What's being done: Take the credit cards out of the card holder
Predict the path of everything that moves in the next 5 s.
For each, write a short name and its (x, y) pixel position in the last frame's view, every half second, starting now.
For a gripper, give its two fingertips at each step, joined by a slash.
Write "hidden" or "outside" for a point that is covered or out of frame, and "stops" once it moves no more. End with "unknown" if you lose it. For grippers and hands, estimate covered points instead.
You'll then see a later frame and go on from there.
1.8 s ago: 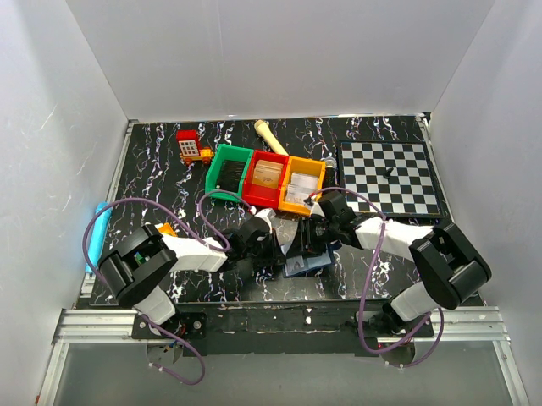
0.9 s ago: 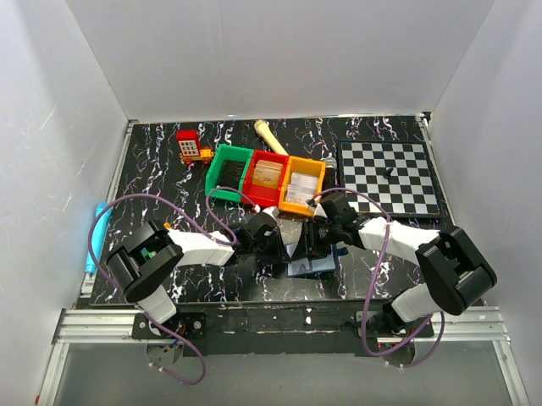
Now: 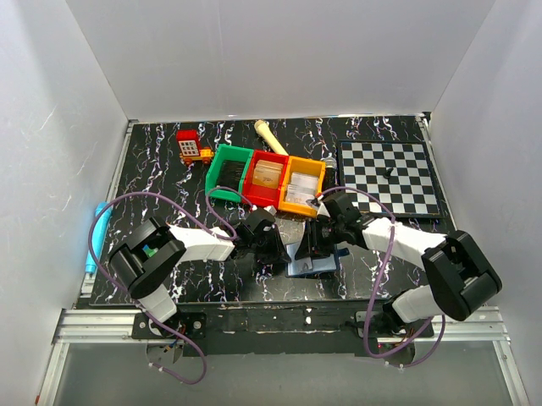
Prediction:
blue card holder: (313, 260) (313, 260) (313, 260) (312, 260) (308, 260) (303, 261) (293, 263) stops
silver credit card: (302, 261) (305, 260) (307, 260) (308, 260) (312, 259) (319, 256) (322, 249) (304, 257) (294, 263) (293, 265) (287, 256)
robot's left gripper: (288, 261)/(289, 261) (288, 261)/(289, 261) (288, 261)/(289, 261) (288, 261)/(289, 261) (285, 262)/(286, 261) (278, 262)/(292, 260) (269, 247)/(292, 248) (272, 238)/(285, 247) (285, 252)/(287, 256) (287, 256)/(287, 257) (275, 249)/(275, 249)
robot's right gripper: (295, 257)/(301, 258) (298, 256)/(304, 257) (302, 255)/(305, 255) (305, 254)/(306, 255) (309, 255)/(309, 255) (315, 249)/(315, 249) (314, 241)/(314, 241) (294, 259)/(294, 259) (291, 265)/(291, 265) (292, 269)/(293, 266) (293, 244)/(299, 235)

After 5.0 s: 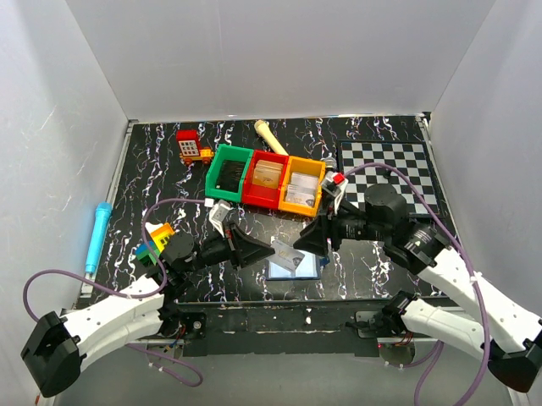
silver credit card: (286, 255) (285, 253) (285, 254) (284, 253) (284, 254) (286, 248) (293, 222) (301, 198) stops
robot's left gripper: (274, 248)/(275, 249) (272, 245)/(272, 246) (271, 245)/(272, 246) (271, 246)/(271, 246) (271, 246)/(271, 247) (266, 242)/(270, 250) (239, 225)/(248, 227) (236, 226)/(246, 228) (234, 228)/(243, 230) (235, 229)/(244, 230) (238, 229)/(247, 231)
robot's right gripper: (292, 243)/(298, 234) (284, 243)/(287, 238) (283, 244)/(284, 243) (284, 245)/(285, 244) (285, 244)/(285, 244) (286, 245)/(286, 245) (295, 202)/(295, 202) (299, 190)/(299, 190) (302, 186)/(302, 186) (299, 189)/(299, 189) (295, 193)/(295, 193)

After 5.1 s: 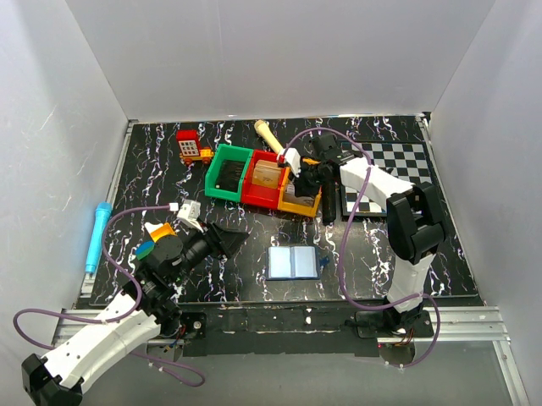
robot's right gripper: (295, 195)/(295, 195) (295, 195)/(295, 195) (297, 192)/(297, 192) (299, 191)/(299, 191) (299, 193)/(299, 193) (299, 194)/(299, 194) (302, 191)/(302, 191) (302, 187)/(302, 187) (299, 190)/(299, 190) (302, 188)/(303, 187) (305, 171)/(309, 168)

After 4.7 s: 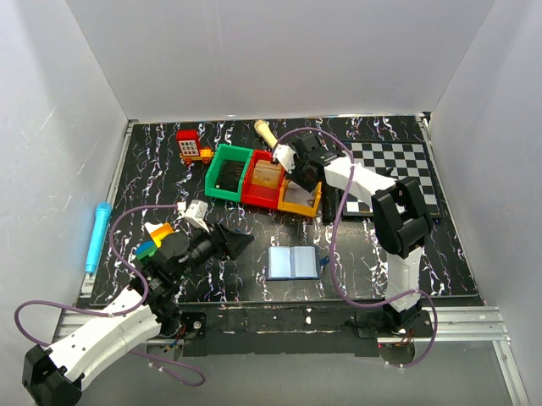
robot's left gripper: (241, 233)/(253, 235) (239, 236)/(258, 236) (246, 244)/(266, 240) (251, 245)/(269, 241) (251, 247)/(269, 242) (272, 251)/(291, 251) (276, 252)/(294, 253) (283, 255)/(301, 258) (285, 257)/(300, 260) (282, 256)/(299, 259) (279, 252)/(299, 256)
robot's right gripper: (303, 187)/(305, 185) (303, 169)/(324, 158) (319, 255)/(344, 251) (318, 261)/(338, 259) (326, 262)/(327, 262) (318, 257)/(318, 257) (314, 258)/(314, 258) stops

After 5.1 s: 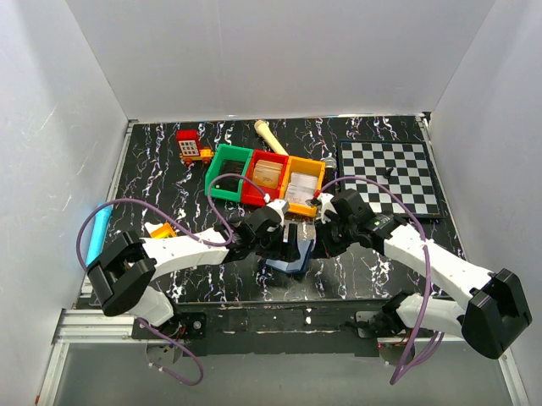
robot's left gripper: (279, 252)/(299, 256) (285, 250)/(304, 254) (284, 251)/(300, 256) (276, 249)/(293, 253) (270, 246)/(291, 251) (278, 246)/(298, 251) (291, 254)/(310, 261) (289, 235)/(307, 241) (276, 246)/(289, 249) (269, 256)/(278, 258) (269, 259)/(276, 260)
robot's right gripper: (314, 255)/(314, 255) (314, 255)/(314, 255) (313, 254)/(313, 254) (314, 254)/(314, 254) (314, 254)/(314, 254) (314, 254)/(314, 254) (318, 253)/(324, 251) (315, 243)/(319, 242) (299, 258)/(302, 257) (295, 258)/(300, 257) (290, 253)/(296, 252)

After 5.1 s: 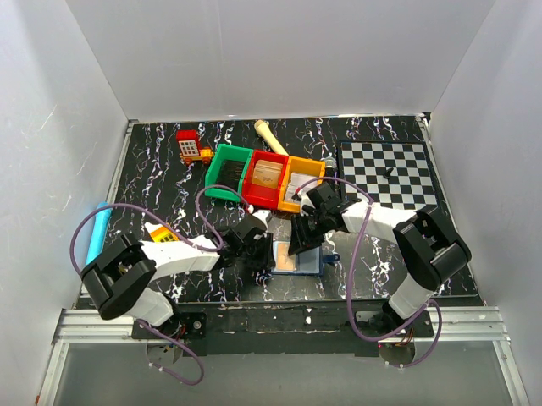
robot's left gripper: (267, 263)/(274, 264) (260, 256)/(273, 257) (280, 247)/(288, 249) (283, 251)/(284, 252) (279, 253)/(280, 254) stops
robot's right gripper: (289, 252)/(295, 251) (292, 250)/(300, 249) (304, 239)/(319, 240) (296, 243)/(303, 245) (292, 248)/(298, 251) (292, 250)/(298, 253) (292, 250)/(297, 253) (291, 253)/(295, 255) (289, 252)/(293, 255) stops

